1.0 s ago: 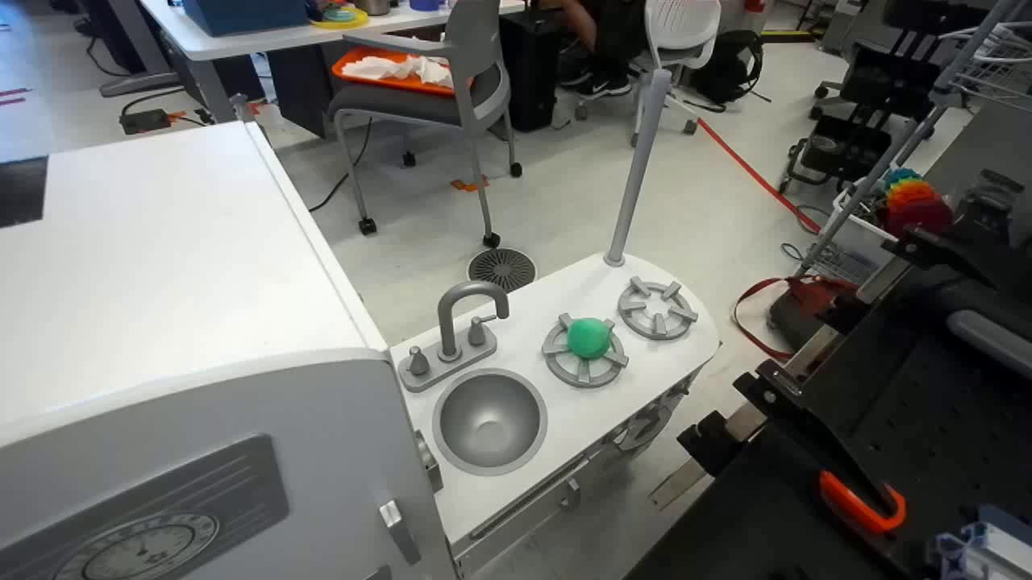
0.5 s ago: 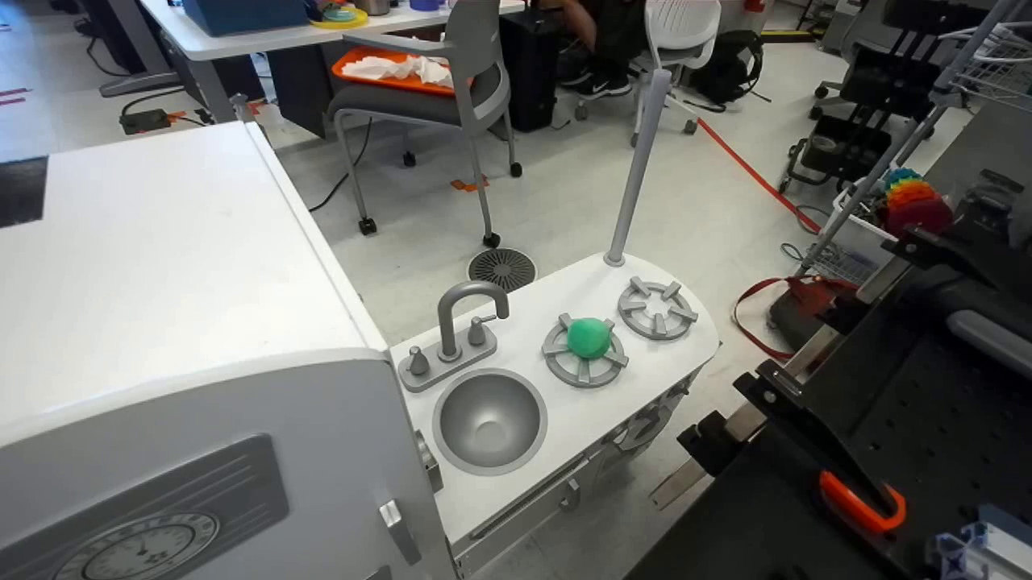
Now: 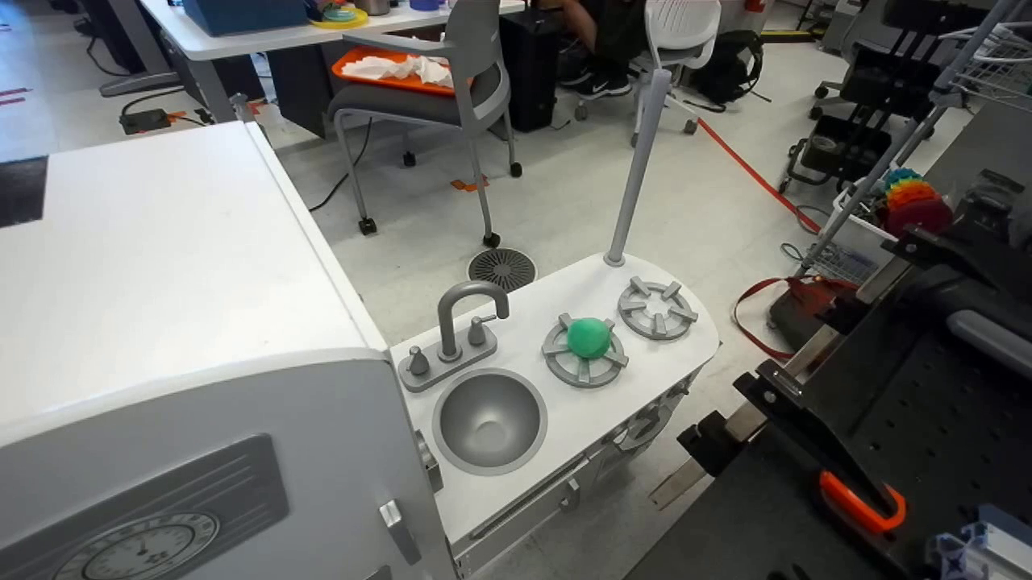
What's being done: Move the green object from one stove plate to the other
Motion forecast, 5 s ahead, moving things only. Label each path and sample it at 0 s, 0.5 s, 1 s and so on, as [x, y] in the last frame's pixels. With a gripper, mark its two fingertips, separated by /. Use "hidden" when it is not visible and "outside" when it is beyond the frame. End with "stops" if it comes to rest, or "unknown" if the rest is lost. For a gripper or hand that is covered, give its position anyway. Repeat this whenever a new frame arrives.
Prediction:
green ball: [589, 337] [589, 337] [589, 337] [589, 337] [589, 337] [589, 337] [594, 339] [605, 332] [619, 319] [640, 267] [663, 282]
gripper: outside outside [619, 103]/[531, 98] [600, 226]/[534, 227] [611, 319]/[555, 316] [613, 334]/[564, 324] [611, 336]/[591, 329] [616, 335]/[611, 333] [628, 312]/[624, 310] [650, 262]/[646, 259] [673, 280]/[670, 276]

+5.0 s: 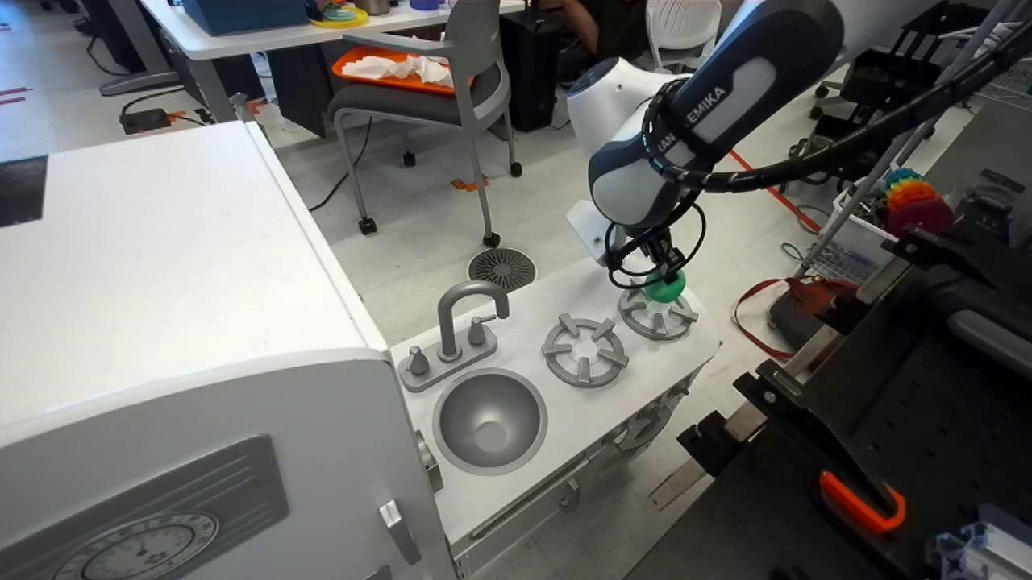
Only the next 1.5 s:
gripper: [673, 280]/[670, 276] [680, 289]/[677, 286] [684, 298]/[671, 281] [674, 306]/[649, 275]

